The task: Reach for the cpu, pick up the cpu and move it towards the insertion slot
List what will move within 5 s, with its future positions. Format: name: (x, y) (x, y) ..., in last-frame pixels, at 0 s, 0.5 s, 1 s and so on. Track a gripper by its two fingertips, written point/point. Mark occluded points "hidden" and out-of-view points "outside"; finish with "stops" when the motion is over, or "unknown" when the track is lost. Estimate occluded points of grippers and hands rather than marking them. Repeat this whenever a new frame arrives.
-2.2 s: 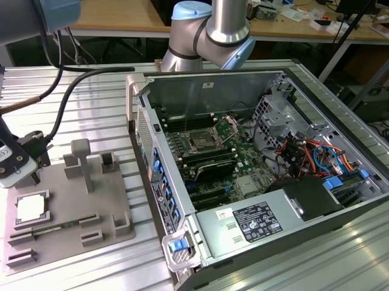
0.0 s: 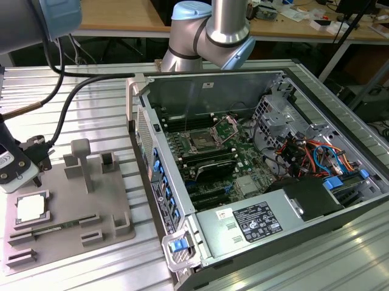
gripper: (40, 185)/outside (41, 186)/outside (42, 188)/outside (43, 192)/outside (45, 194)/(1, 207) (46, 197)/(3, 209) (48, 198)/(5, 210) (50, 201)/(9, 212) (53, 203)/(12, 214) (54, 204)/(14, 215) (54, 205)/(15, 216)

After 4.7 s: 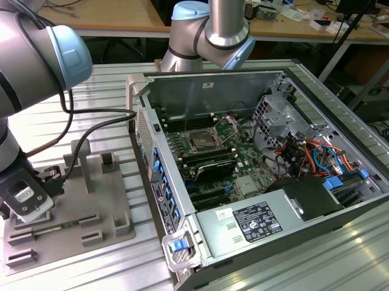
gripper: (54, 205)/(14, 216) (54, 206)/(15, 216) (52, 207)/(18, 216) (51, 207)/(21, 215) (50, 207)/(20, 214) (48, 207)/(22, 214) (48, 206)/(21, 213) stops

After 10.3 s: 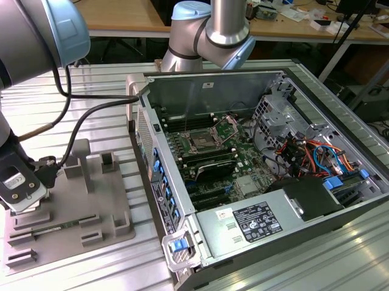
silver square CPU: (25, 201) (25, 201) (25, 201) (24, 199) (23, 198) (23, 198) (22, 197) stops
gripper: (44, 200)/(16, 207) (44, 199)/(16, 206) (44, 199)/(16, 206) (43, 198)/(15, 206) (42, 196)/(13, 203) (42, 196)/(13, 203) (42, 196)/(13, 203) stops

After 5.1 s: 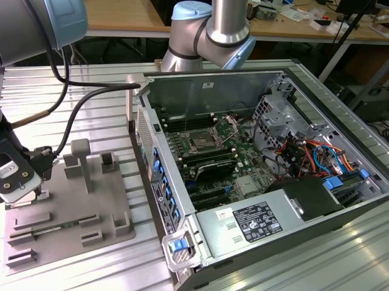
silver square CPU: (21, 195) (20, 194) (20, 194) (20, 194) (19, 193) (17, 190) (15, 187) (14, 184) (12, 182) (10, 179) (8, 176)
gripper: (40, 193)/(11, 200) (40, 193)/(10, 200) (40, 193)/(10, 200) (40, 193)/(10, 200) (39, 192)/(10, 199) (38, 190)/(8, 197) (36, 186)/(5, 194) (35, 184)/(3, 192) (33, 182)/(1, 189) (32, 180)/outside (30, 177)/outside

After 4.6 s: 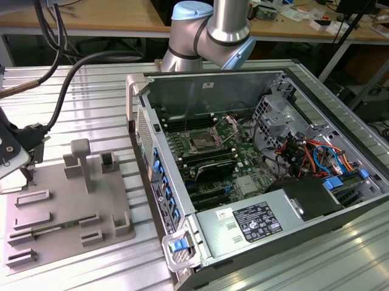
silver square CPU: (10, 179) (7, 175) (5, 170) (2, 164) (0, 159) (0, 154) (0, 149) (0, 147) (0, 144) stops
gripper: (32, 179)/outside (30, 176)/outside (27, 172)/outside (24, 167)/outside (22, 163)/outside (19, 159)/outside (16, 154)/outside (14, 151)/outside (12, 147)/outside stops

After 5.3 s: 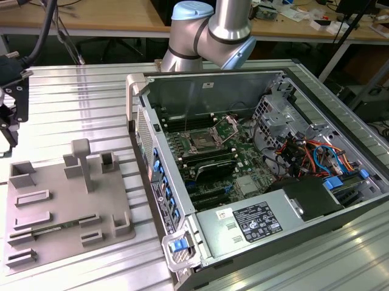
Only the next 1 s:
gripper: (15, 146)/outside (22, 145)/outside (32, 144)/outside

